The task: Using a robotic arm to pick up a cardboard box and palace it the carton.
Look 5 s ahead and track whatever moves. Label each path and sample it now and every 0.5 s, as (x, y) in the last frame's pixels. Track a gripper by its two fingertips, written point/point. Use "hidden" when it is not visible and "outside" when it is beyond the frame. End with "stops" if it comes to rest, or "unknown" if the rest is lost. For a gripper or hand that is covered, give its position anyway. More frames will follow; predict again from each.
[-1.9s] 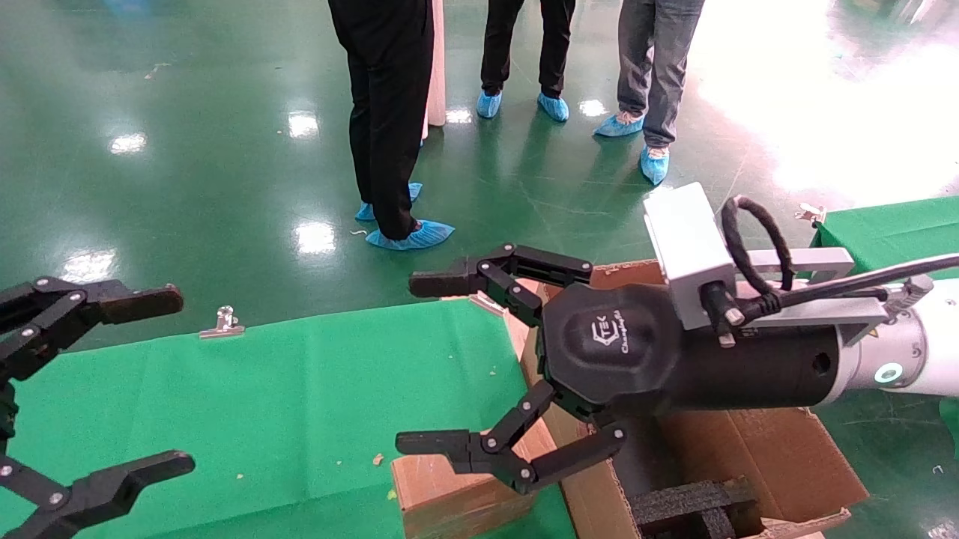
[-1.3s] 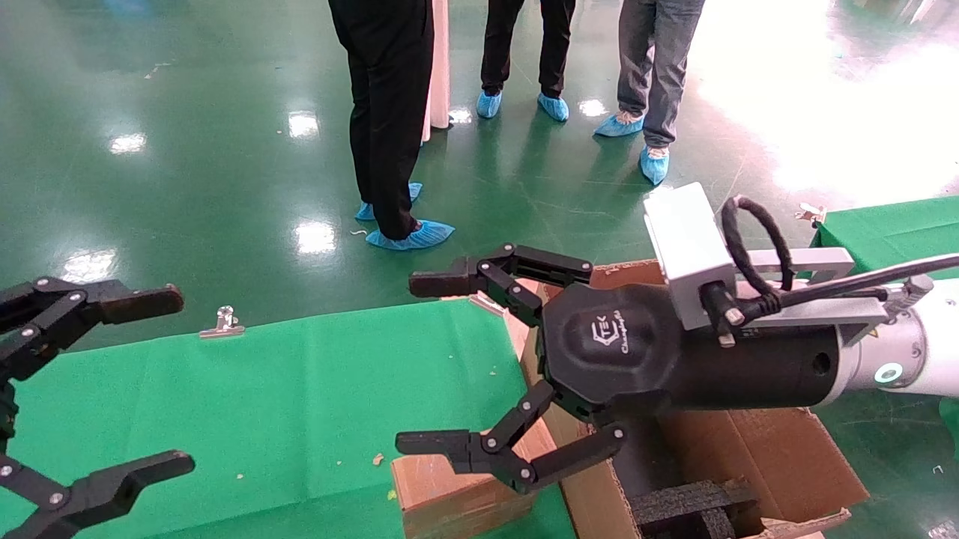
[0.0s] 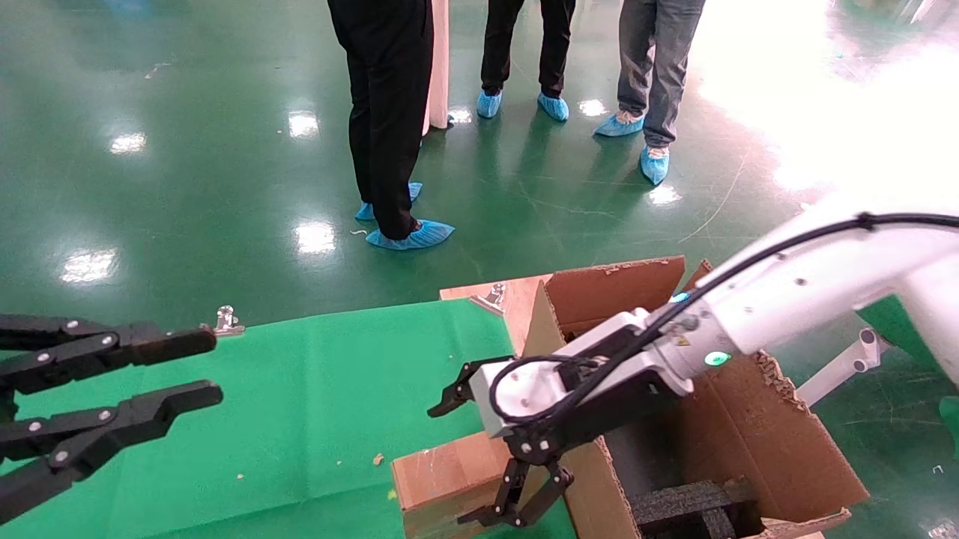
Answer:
small brown cardboard box: (470, 482) (470, 482) (470, 482) (470, 482) (471, 485) (467, 458) (482, 347) (583, 301) (730, 325) (737, 349) (745, 373)
robot's left gripper: (68, 473)/(62, 399) (75, 441)/(73, 423) (75, 439)/(73, 425) (72, 460)/(67, 407) (55, 501)/(47, 382) (36, 528)/(28, 370) stops
robot's right gripper: (441, 515)/(419, 429) (477, 513)/(444, 443) (500, 505)/(462, 441) (496, 505)/(461, 443) (487, 501)/(461, 453) (475, 483)/(462, 460) (476, 361)/(470, 345) (590, 276)/(586, 261) (715, 319)/(713, 306) (728, 340)/(727, 328) (726, 353)/(730, 344)

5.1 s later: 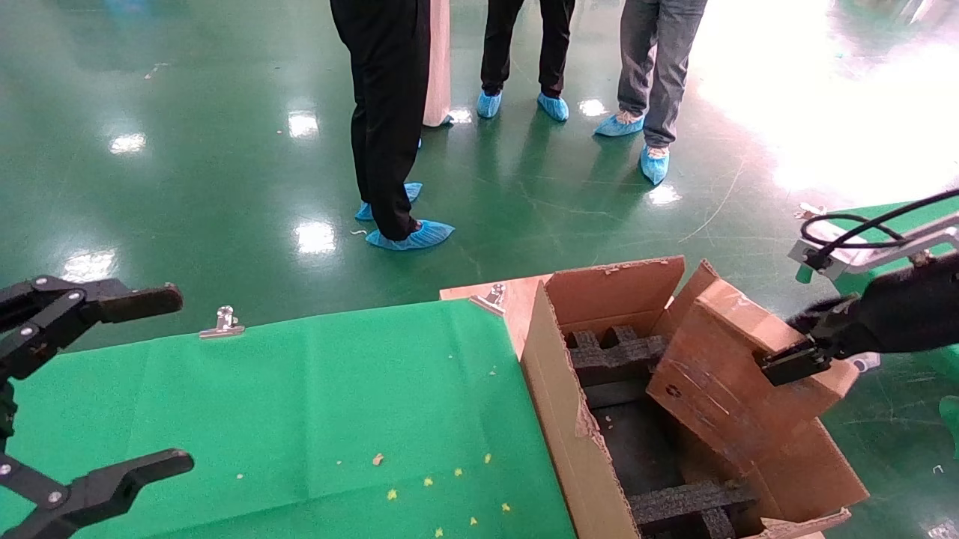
small brown cardboard box: (746, 377) (759, 389) (748, 389) (735, 391) (722, 394) (713, 399) (710, 400) (707, 400) (707, 415) stops
robot's right gripper: (728, 357)/(734, 350) (739, 367)/(748, 363) (730, 360)/(739, 357) (716, 365)/(725, 361) (698, 371)/(706, 367) (687, 381)/(694, 377) (686, 369)/(693, 365) (684, 386)/(690, 382) (687, 407)/(694, 402) (687, 413)/(693, 409) (682, 413)/(691, 408)

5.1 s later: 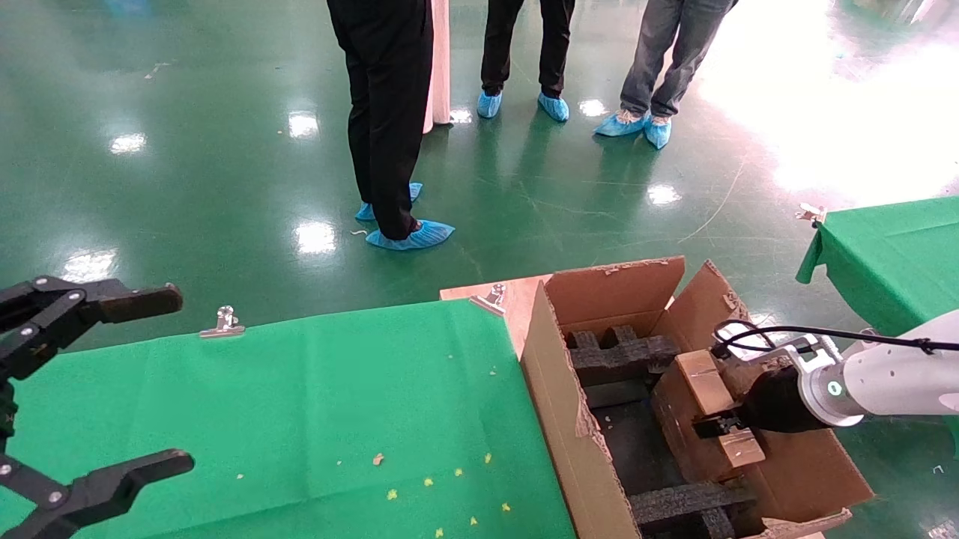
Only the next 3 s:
small brown cardboard box: (706, 421) (692, 425) (675, 437) stops
robot's right gripper: (682, 412)/(692, 406) (677, 408)/(699, 394) (667, 382)/(701, 360) (618, 303)/(653, 272) (550, 279)/(583, 238) (530, 288)/(561, 244) (476, 316)/(503, 264)

